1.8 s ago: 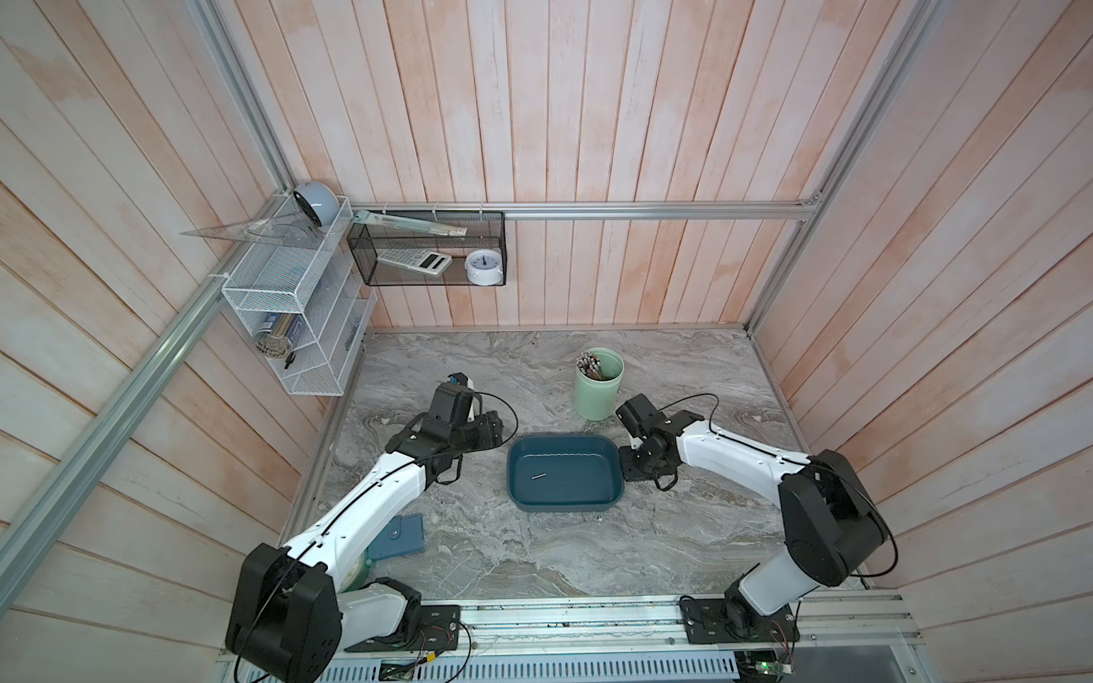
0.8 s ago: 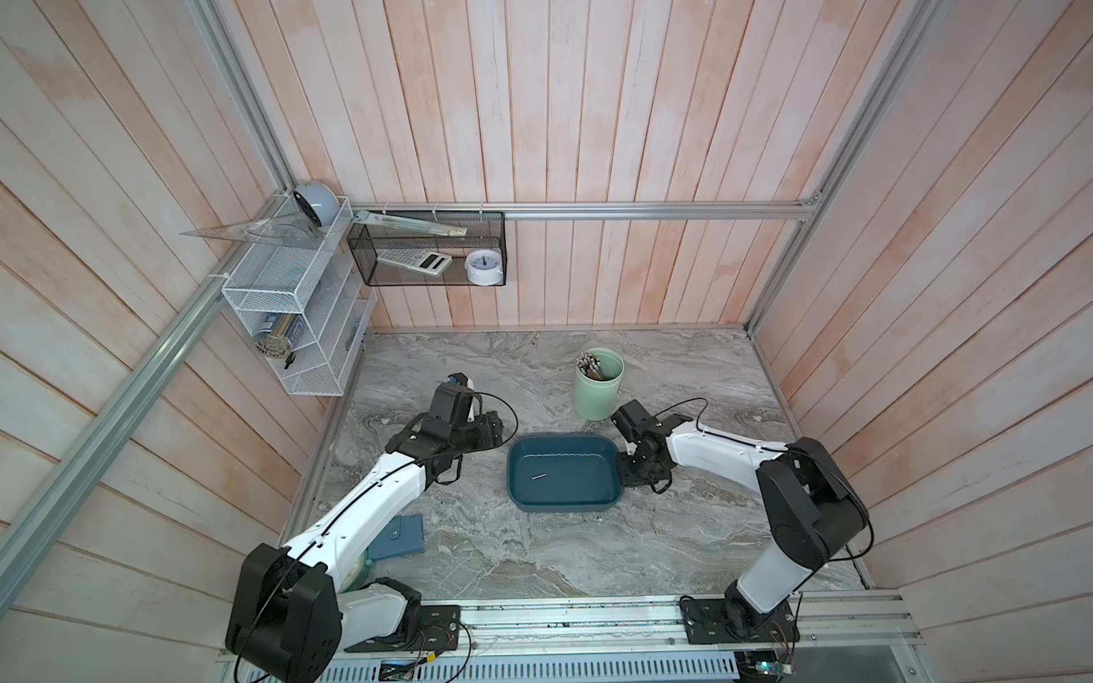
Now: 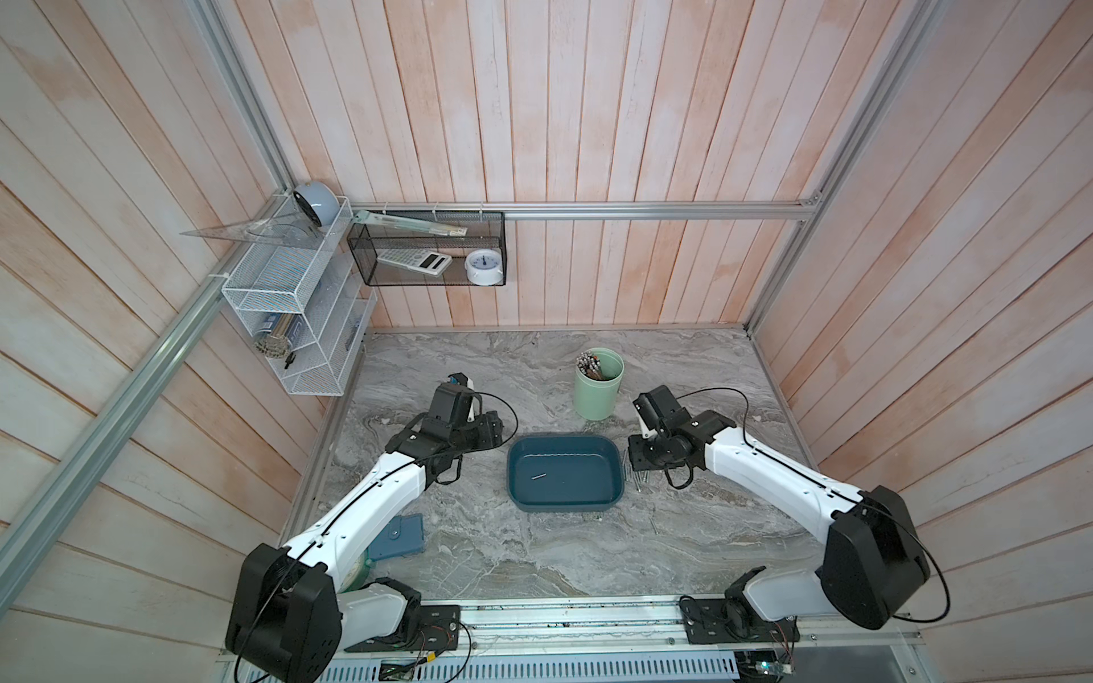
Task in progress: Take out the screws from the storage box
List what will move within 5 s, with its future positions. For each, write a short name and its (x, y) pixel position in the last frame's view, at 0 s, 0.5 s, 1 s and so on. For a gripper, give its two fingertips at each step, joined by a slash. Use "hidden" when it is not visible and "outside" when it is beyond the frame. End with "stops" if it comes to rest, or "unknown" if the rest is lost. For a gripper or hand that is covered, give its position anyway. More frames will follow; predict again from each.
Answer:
teal storage box: (565, 473) (565, 473) (565, 473) (555, 474) (543, 478) (546, 475) (554, 478) stops
small silver screw: (540, 476) (540, 476) (540, 476) (529, 479) (517, 476) (546, 463) (577, 464) (582, 466) (582, 466) (582, 466) hidden
robot's left gripper: (470, 431)/(501, 425) (470, 431)/(501, 425) (470, 430)/(501, 425) (468, 430)/(500, 424) (452, 418)/(485, 411) (452, 416)/(484, 408) (460, 423)/(492, 416) stops
robot's right gripper: (630, 458)/(647, 457) (611, 455)/(634, 455) (598, 457)/(618, 456) (602, 462)/(608, 462) (592, 473)/(596, 474) (595, 475)/(598, 477) (604, 469)/(608, 469) (602, 467)/(613, 468) (610, 453)/(624, 453) (580, 461)/(599, 458) (576, 466)/(595, 468)

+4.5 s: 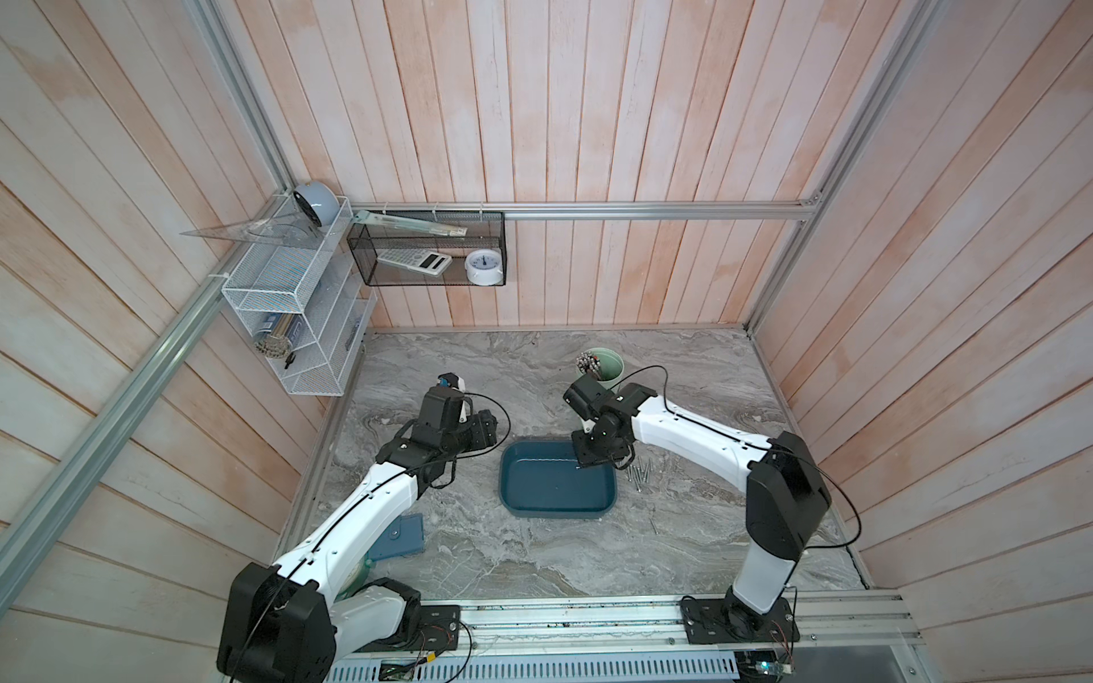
robot's right gripper: (580, 461)/(599, 458) (576, 466)/(595, 468) (575, 464)/(594, 469) (577, 467)/(591, 471) (581, 469)/(585, 470) (582, 469)/(585, 470) (575, 468)/(579, 469) (618, 456)/(622, 457) (633, 480)/(637, 480) (624, 491)/(628, 491) (624, 492)/(630, 492)

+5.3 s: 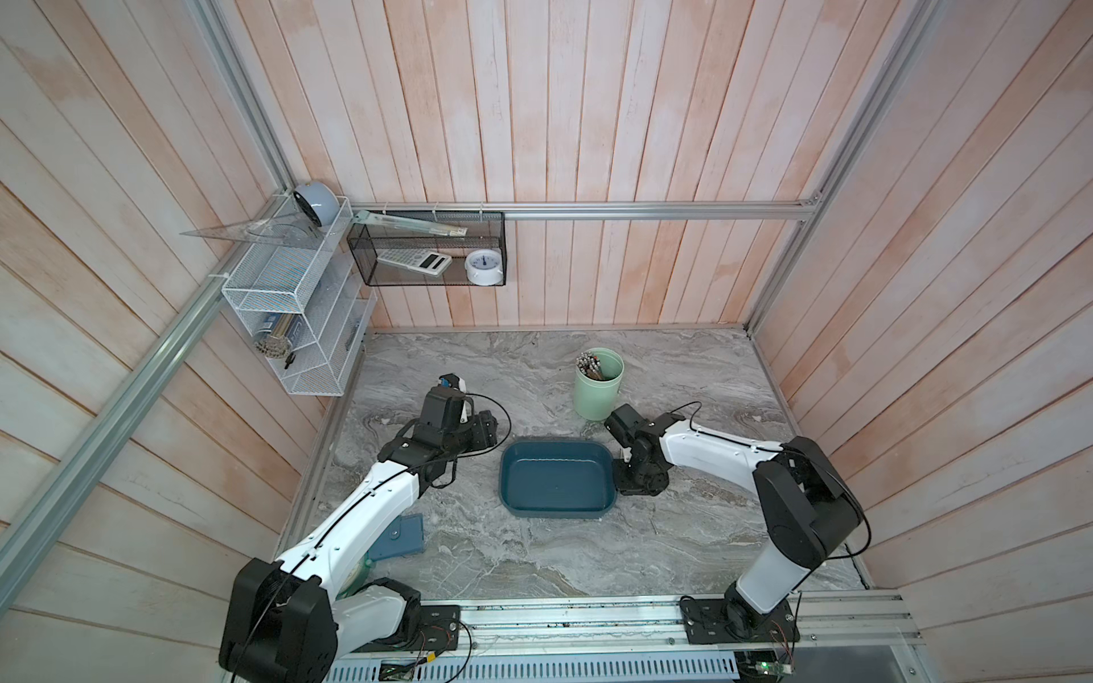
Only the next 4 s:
robot's left gripper: (465, 429)/(495, 422) (462, 421)/(494, 415) (439, 414)/(477, 408) (402, 417)/(447, 402) (359, 437)/(394, 405) (353, 436)/(392, 408) (353, 434)/(394, 412) (366, 428)/(406, 408) (378, 423)/(419, 408)
robot's right gripper: (625, 492)/(633, 492) (641, 450)/(645, 450) (723, 440)/(748, 447) (729, 435)/(765, 448) (724, 419)/(764, 432) (713, 428)/(752, 438) (707, 416)/(743, 424) stops

